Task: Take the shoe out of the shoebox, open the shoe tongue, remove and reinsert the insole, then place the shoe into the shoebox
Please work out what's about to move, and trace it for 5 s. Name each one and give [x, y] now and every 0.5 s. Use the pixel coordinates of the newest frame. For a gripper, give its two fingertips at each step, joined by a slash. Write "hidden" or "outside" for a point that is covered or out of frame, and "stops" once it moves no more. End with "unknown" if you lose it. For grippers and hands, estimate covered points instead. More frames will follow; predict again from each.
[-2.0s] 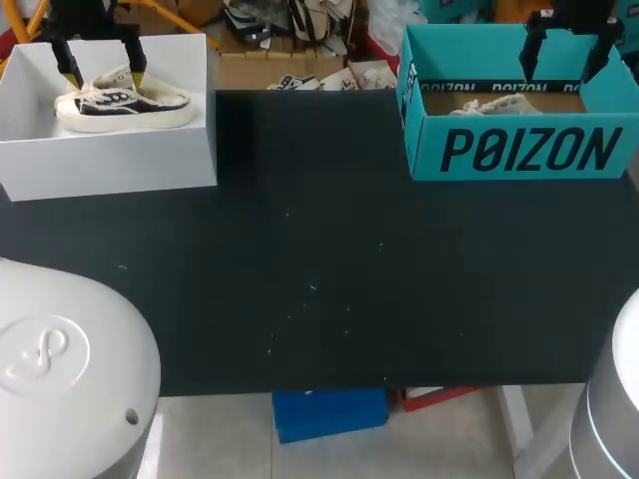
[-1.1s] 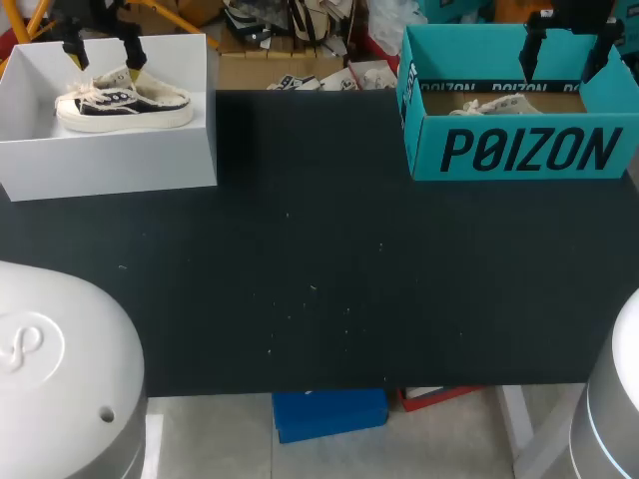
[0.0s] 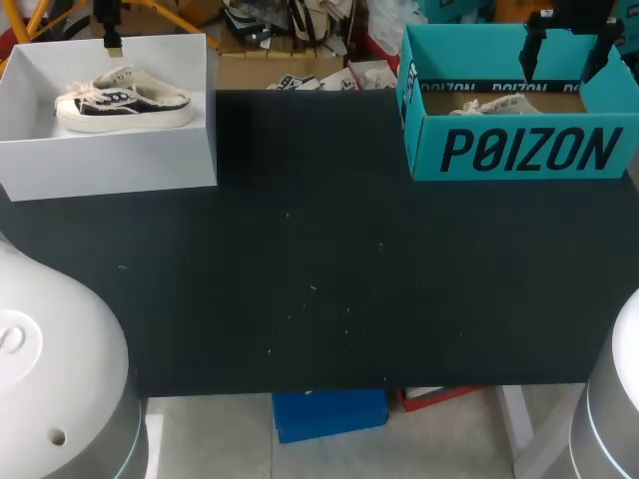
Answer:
robot's left gripper: [118, 24]/[117, 54] [127, 46]/[105, 74] [124, 76]/[107, 106] [121, 91]/[113, 110] [117, 95]/[112, 111] [119, 89]/[114, 106] [118, 67]/[112, 84] [111, 75]/[105, 91] [110, 79]/[104, 97] [113, 74]/[107, 92] [118, 86]/[114, 101]

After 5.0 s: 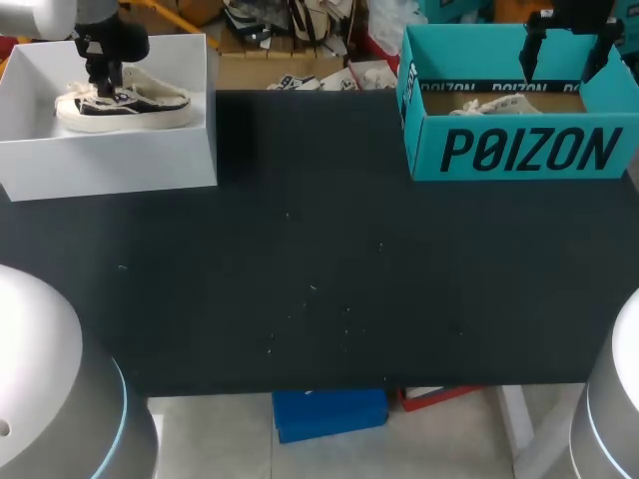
black and white canvas sneaker: [124, 103] [124, 103] [124, 103] [124, 103] [129, 100] [135, 79] [142, 60] [173, 38] [185, 19] [193, 28] [230, 82]
white shoebox: [108, 118] [108, 118] [108, 118] [108, 118] [111, 115] [112, 115] [112, 115] [124, 114] stops
robot's left gripper: [118, 86]/[114, 101] [124, 96]/[120, 110] [129, 106]/[125, 119] [130, 114]/[127, 122] [137, 113]/[136, 114] [139, 90]/[138, 91] [146, 72]/[146, 73] [180, 52]/[180, 53] [191, 28]/[191, 30] [187, 30]/[187, 32] [234, 99]/[234, 101]

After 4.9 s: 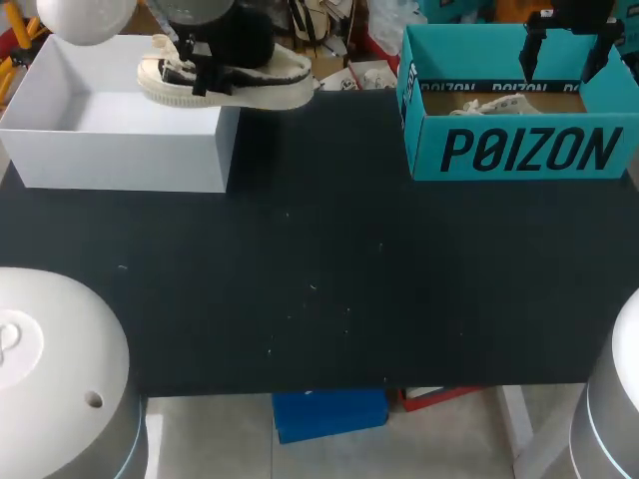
black and white canvas sneaker: [226, 75] [259, 126] [285, 166] [297, 204] [309, 231] [311, 236] stops
robot's left gripper: [229, 90]/[228, 92] [260, 141]/[260, 143] [290, 183]/[290, 185] [304, 221]/[304, 222] [317, 247]/[317, 248] [328, 237]/[326, 256] [331, 196]/[323, 239] [293, 175]/[285, 219] [256, 181]/[249, 225] [242, 184]/[232, 228] [240, 184]/[231, 229]

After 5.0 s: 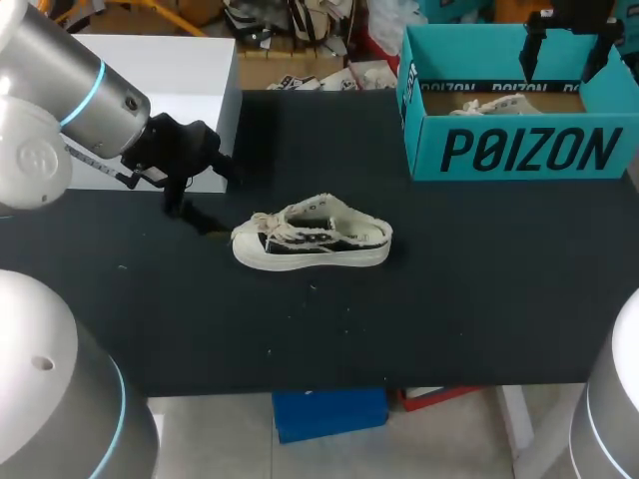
robot's right gripper: [530, 82]/[580, 81] [530, 82]/[580, 81] [500, 92]/[548, 83] [483, 132]/[517, 106] [493, 137]/[513, 105] [477, 149]/[492, 113] [441, 194]/[441, 152] [439, 199]/[434, 157] [423, 214]/[421, 169] [400, 225]/[396, 181] [375, 244]/[371, 203]

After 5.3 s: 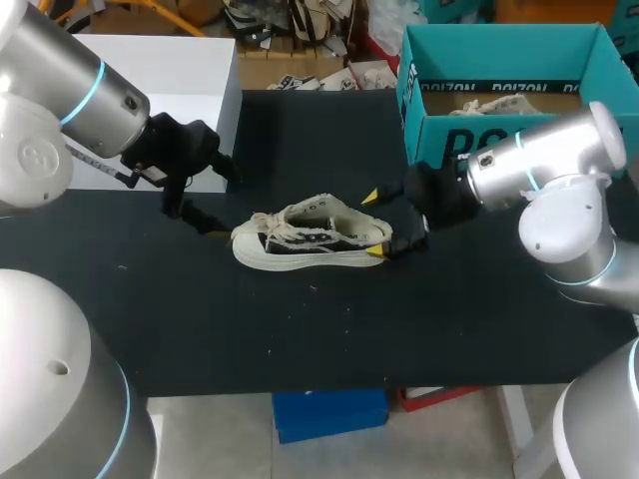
robot's right gripper: [365, 252]/[362, 211] [359, 258]/[357, 218] [357, 261]/[356, 222] [358, 259]/[358, 221] [368, 251]/[368, 211] [371, 251]/[371, 212] [366, 256]/[367, 218] [360, 260]/[361, 223] [359, 263]/[360, 226] stops

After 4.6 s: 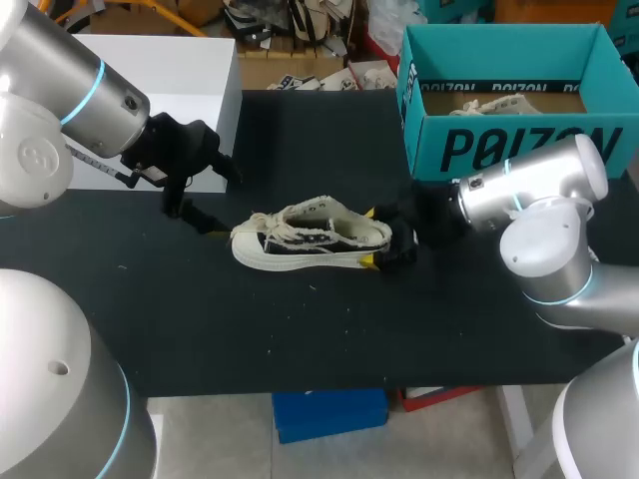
robot's left gripper: [240, 184]/[230, 228] [253, 187]/[250, 231] [271, 187]/[282, 228] [263, 192]/[286, 224] [268, 187]/[309, 206] [271, 186]/[313, 204] [277, 197]/[325, 210] [291, 198]/[338, 214] [297, 207]/[342, 227] [298, 214]/[340, 238] [302, 224]/[332, 242]

